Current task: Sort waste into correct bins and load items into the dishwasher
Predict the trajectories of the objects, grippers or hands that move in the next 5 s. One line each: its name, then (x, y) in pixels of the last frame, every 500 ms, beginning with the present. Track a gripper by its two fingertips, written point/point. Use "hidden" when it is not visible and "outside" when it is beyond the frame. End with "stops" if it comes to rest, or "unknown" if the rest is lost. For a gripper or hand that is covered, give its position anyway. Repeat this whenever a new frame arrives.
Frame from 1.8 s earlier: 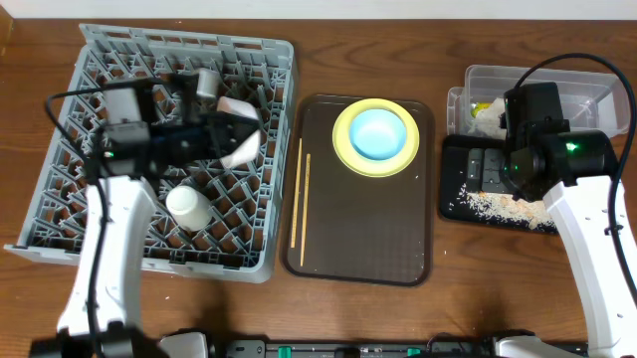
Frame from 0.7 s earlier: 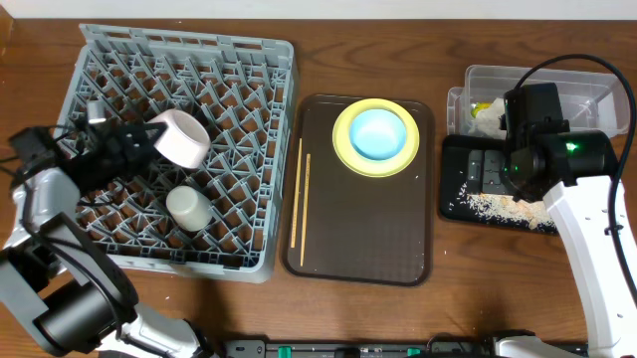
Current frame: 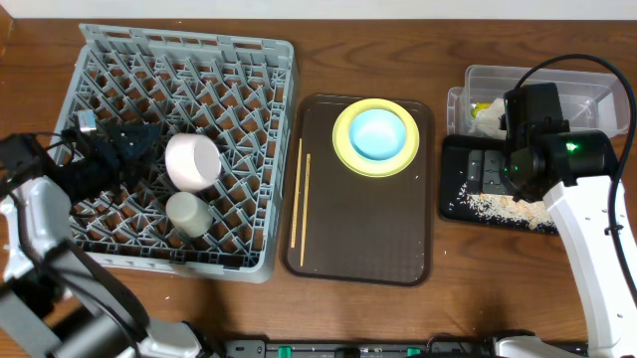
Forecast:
light blue bowl: (377, 134) (377, 134) (377, 134) (377, 134) (358, 130) (324, 114) (289, 97) (258, 92) (239, 105) (231, 116) (222, 136)
robot's left gripper: (152, 136)/(155, 119) (163, 118)/(195, 107) (316, 86)/(359, 107) (391, 122)/(417, 151) (383, 145)/(393, 156) (393, 129)/(394, 130) (358, 92)/(359, 93) (264, 68)/(264, 68) (237, 82)/(237, 81) (231, 85)/(231, 85) (199, 89)/(202, 77)
robot's right gripper: (477, 178)/(532, 183) (477, 180)/(534, 187) (494, 180)/(551, 194) (494, 186)/(552, 199) stops

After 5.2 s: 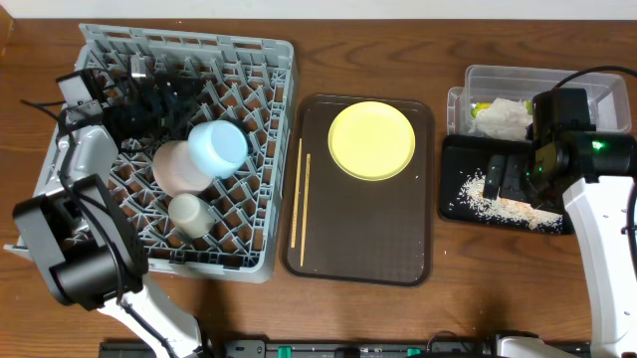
wooden chopstick: (305, 210) (305, 210) (305, 210) (305, 210) (305, 210) (305, 210) (317, 213) (325, 214) (305, 196) (260, 179) (266, 182)
robot's left gripper: (197, 89)/(201, 73) (226, 102)/(252, 88) (295, 175)/(343, 179) (321, 190)/(368, 193) (314, 196)/(358, 199) (315, 197)/(358, 201) (330, 202)/(348, 203) (339, 205)/(340, 205) (321, 177)/(323, 177) (274, 149)/(276, 150) (264, 149)/(283, 154)

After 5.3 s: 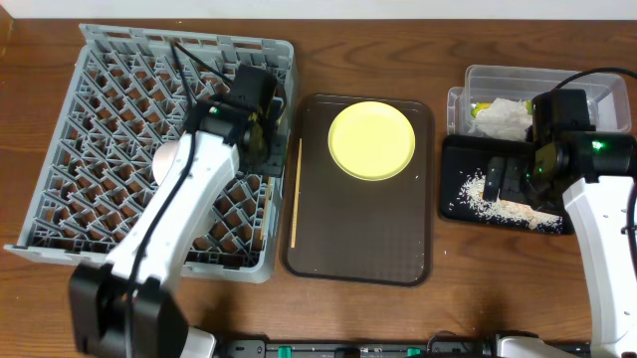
wooden chopstick: (297, 193) (297, 193) (300, 193) (304, 193) (310, 196) (302, 183) (284, 180) (265, 182) (259, 183) stops
robot's left gripper: (267, 145)/(291, 150) (316, 175)/(341, 179) (312, 191)/(335, 192) (314, 194)/(330, 193) (324, 197)/(325, 197) (322, 182)/(324, 182) (265, 153)/(266, 154) (253, 152)/(271, 155) (280, 128)/(308, 136) (369, 141)/(398, 165) (375, 165)/(400, 188)

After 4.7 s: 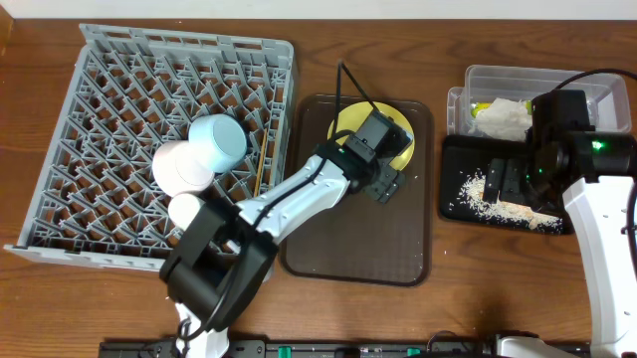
yellow plate: (371, 140) (364, 154) (355, 177) (346, 177) (334, 177) (334, 176) (334, 176) (334, 176) (328, 162) (329, 158) (327, 151)
robot's left gripper: (382, 152)/(408, 176) (371, 186)/(389, 204) (390, 210)/(406, 230) (388, 205)/(391, 209) (377, 207)/(378, 208) (385, 168)/(386, 169) (372, 172)/(391, 190) (376, 189)/(388, 201) (366, 193)/(367, 193) (367, 188)/(367, 189) (368, 176)/(369, 176)
robot's right gripper: (493, 192)/(550, 205) (492, 192)/(550, 205) (492, 192)/(550, 205) (492, 192)/(550, 205) (492, 193)/(550, 206) (492, 193)/(550, 206) (498, 195)/(557, 208) (508, 196)/(567, 211) stops

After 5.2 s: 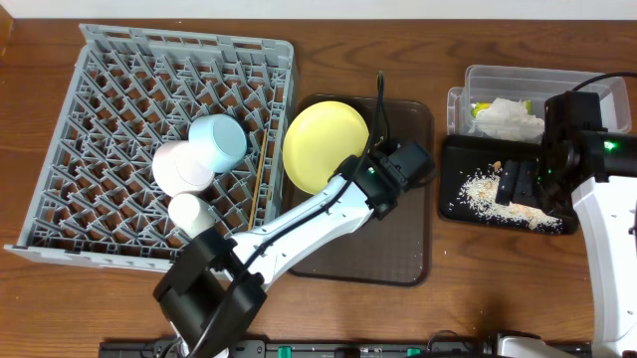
yellow plate: (326, 148) (325, 127) (302, 111) (272, 121) (268, 130) stops
robot's left gripper: (369, 175)/(369, 176) (388, 159)/(389, 160) (331, 110)/(332, 110) (290, 96)/(291, 96) (247, 108)/(270, 102) (218, 131)/(260, 129) (197, 177)/(247, 174) (172, 216)/(232, 226) stops
robot's right gripper: (508, 196)/(566, 211) (508, 196)/(566, 211) (508, 197)/(566, 212) (507, 196)/(566, 211) (506, 194)/(564, 210) (450, 138)/(500, 141) (441, 159)/(492, 158) (472, 224)/(531, 223) (474, 247)/(532, 246) (478, 207)/(540, 201) (457, 208)/(512, 201)

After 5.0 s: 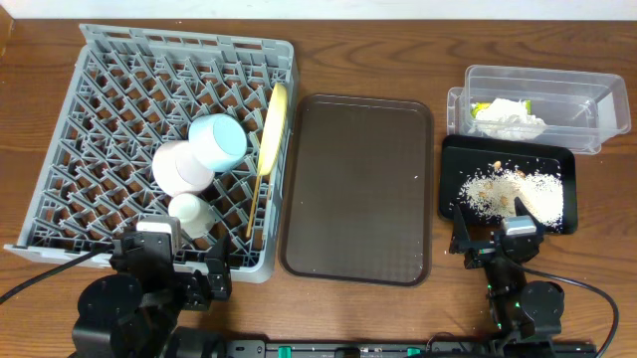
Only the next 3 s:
robot's left gripper: (170, 217)/(234, 227) (170, 217)/(234, 227) (166, 216)/(230, 225) (168, 195)/(227, 199) (177, 194)/(232, 197) stops

